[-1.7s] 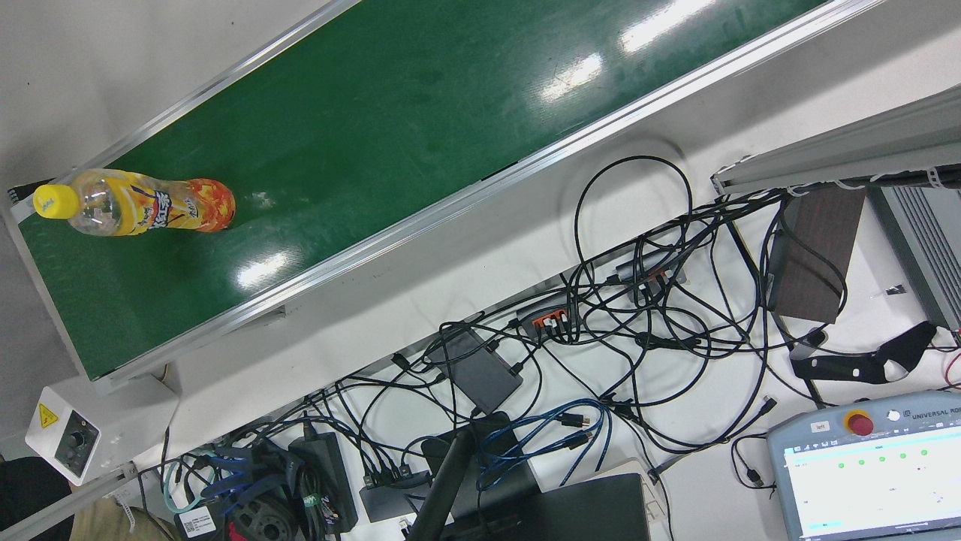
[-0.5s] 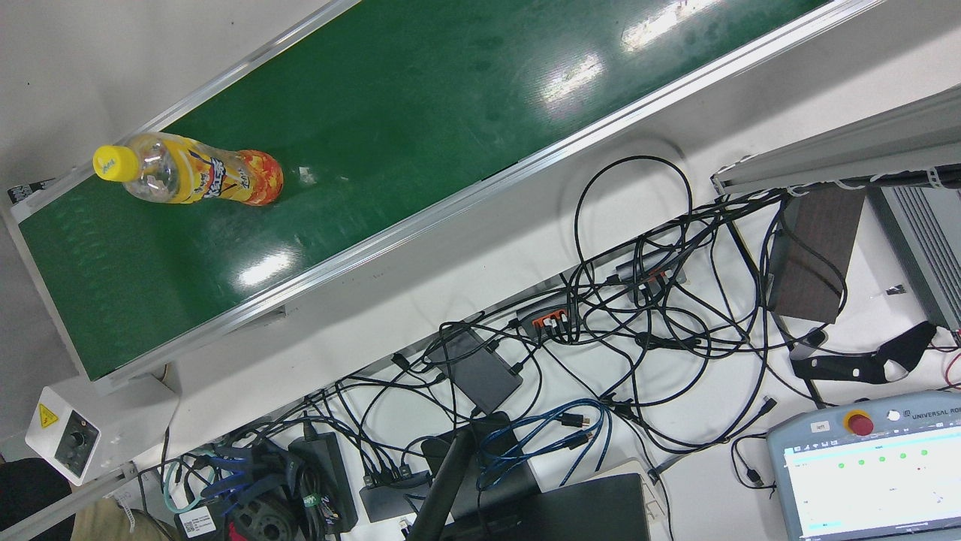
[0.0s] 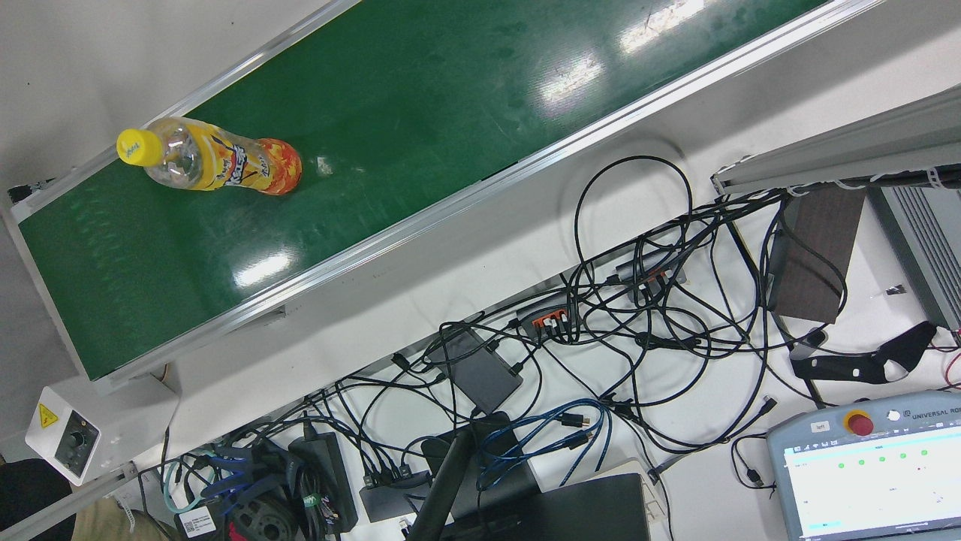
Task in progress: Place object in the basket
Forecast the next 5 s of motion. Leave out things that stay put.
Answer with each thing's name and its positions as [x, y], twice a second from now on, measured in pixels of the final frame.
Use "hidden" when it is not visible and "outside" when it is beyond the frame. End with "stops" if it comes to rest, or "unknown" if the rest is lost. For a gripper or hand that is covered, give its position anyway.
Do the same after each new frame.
yellow-capped iced tea bottle: [212, 158] [237, 142] [262, 127] [288, 111] [314, 93] [341, 76] [368, 62] [396, 47] [425, 33] [457, 18] [489, 3]

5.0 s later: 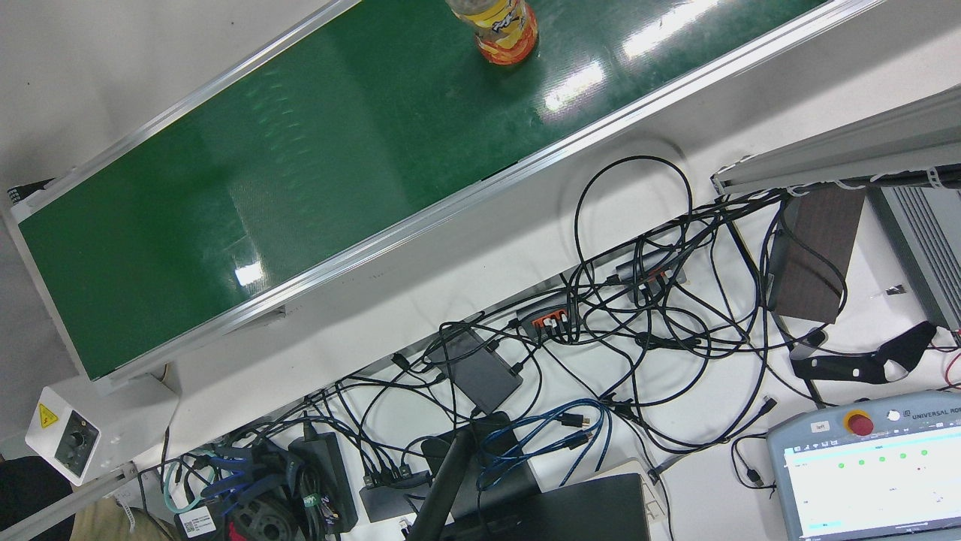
yellow-capped iced tea bottle: [490, 3] [523, 3] [547, 3] hidden hidden hidden hidden hidden hidden hidden hidden

